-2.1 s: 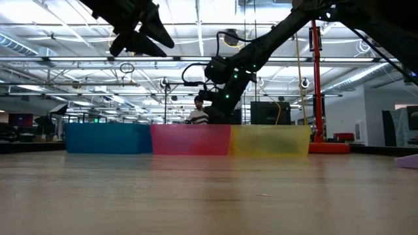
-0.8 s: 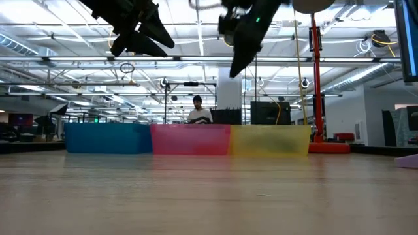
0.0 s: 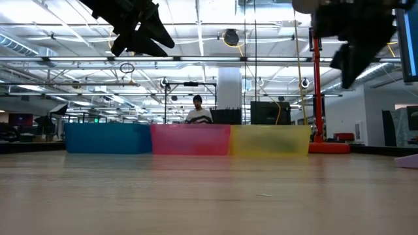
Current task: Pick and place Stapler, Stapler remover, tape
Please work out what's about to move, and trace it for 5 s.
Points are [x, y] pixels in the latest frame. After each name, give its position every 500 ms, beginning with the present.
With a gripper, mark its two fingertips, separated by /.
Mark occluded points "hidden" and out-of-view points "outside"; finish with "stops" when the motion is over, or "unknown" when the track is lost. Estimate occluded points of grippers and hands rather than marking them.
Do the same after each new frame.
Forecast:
robot's right gripper: [349, 78]/[344, 87] [405, 101]/[394, 109] outside outside outside outside outside outside outside outside [406, 119]/[392, 130]

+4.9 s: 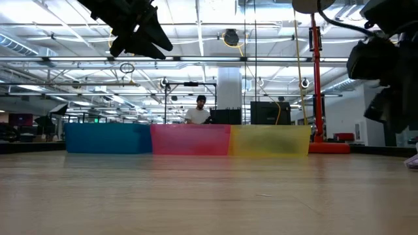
purple staple remover: [414, 161] [414, 161] [414, 161] [415, 162] [406, 153] [361, 106] [315, 60] [282, 27] [267, 14] [255, 18] [248, 26]
robot's left gripper: [166, 58]/[173, 50] [166, 58]/[173, 50] [166, 58]/[173, 50] [166, 58]/[173, 50] [166, 58]/[173, 50] [166, 57]/[173, 49] [167, 55]/[175, 47] [171, 51]/[178, 41] [188, 36]/[195, 23] [207, 27]/[212, 13] [215, 23]/[217, 15]
robot's right gripper: [409, 117]/[398, 131] outside/[397, 149] outside/[404, 164] outside outside [363, 134]/[363, 134] [291, 48]/[291, 48] [279, 36]/[279, 36] [271, 18]/[271, 18] [249, 24]/[249, 24] [246, 45]/[246, 45]

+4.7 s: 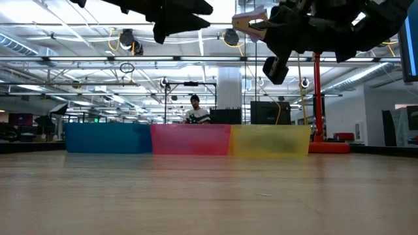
purple staple remover: [251, 23] [245, 28] [237, 28] [225, 23] [218, 19] [212, 27] [185, 50] [159, 82] [134, 115] hidden hidden
robot's left gripper: [208, 23]/[211, 10] [218, 22]/[221, 14] [217, 28]/[219, 21] [216, 31]/[218, 24] [217, 30]/[217, 28] [209, 43]/[210, 41] [184, 58]/[185, 57] [142, 78]/[143, 78] [124, 115]/[126, 115] [129, 139]/[131, 138] [136, 134]/[138, 133]
robot's right gripper: [246, 31]/[246, 31] [244, 43]/[244, 43] [229, 31]/[229, 31] [215, 31]/[215, 31] [216, 31]/[216, 31] [215, 33]/[214, 44] [223, 29]/[220, 46] stops

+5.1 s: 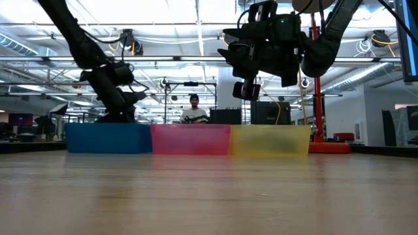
robot's left gripper: [135, 135]/[137, 134] [133, 137]/[135, 136] [131, 141]/[135, 139] [132, 129]/[136, 126] [134, 88]/[136, 83] [73, 74]/[76, 66] outside outside outside outside outside
robot's right gripper: [222, 31]/[219, 48] [222, 32]/[219, 49] [222, 33]/[219, 50] [222, 33]/[219, 50] [222, 32]/[219, 49] [225, 25]/[220, 42] [235, 12]/[229, 31] stops

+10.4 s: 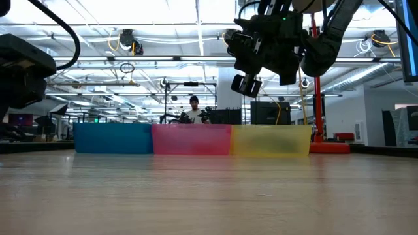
grey staple remover: [1, 164] [2, 160] [73, 105] [119, 101] [125, 120] hidden hidden hidden hidden hidden hidden
blue plastic bin: [114, 138] [114, 138] [114, 138] [114, 138] [114, 138] [120, 138] [125, 138] stops
pink plastic bin: [192, 140] [192, 140] [192, 140] [192, 140] [192, 140] [198, 140] [204, 140] stops
yellow plastic bin: [271, 140] [271, 140] [271, 140] [271, 140] [271, 140] [278, 140] [283, 140] stops
robot's left gripper: outside outside [67, 112]/[76, 104] [123, 103]/[128, 100] [132, 129]/[137, 126] [132, 138]/[137, 135] [133, 137]/[138, 134] [136, 135]/[142, 131] [136, 135]/[143, 131] [149, 84]/[153, 77] [132, 84]/[137, 77]
robot's right gripper: [234, 20]/[228, 38] [233, 21]/[227, 39] [233, 21]/[228, 38] [233, 21]/[228, 38] [233, 21]/[227, 39] [233, 21]/[227, 39] [233, 21]/[227, 38] [233, 21]/[227, 38] [233, 21]/[227, 38] [235, 9]/[228, 27] [231, 4]/[223, 22]

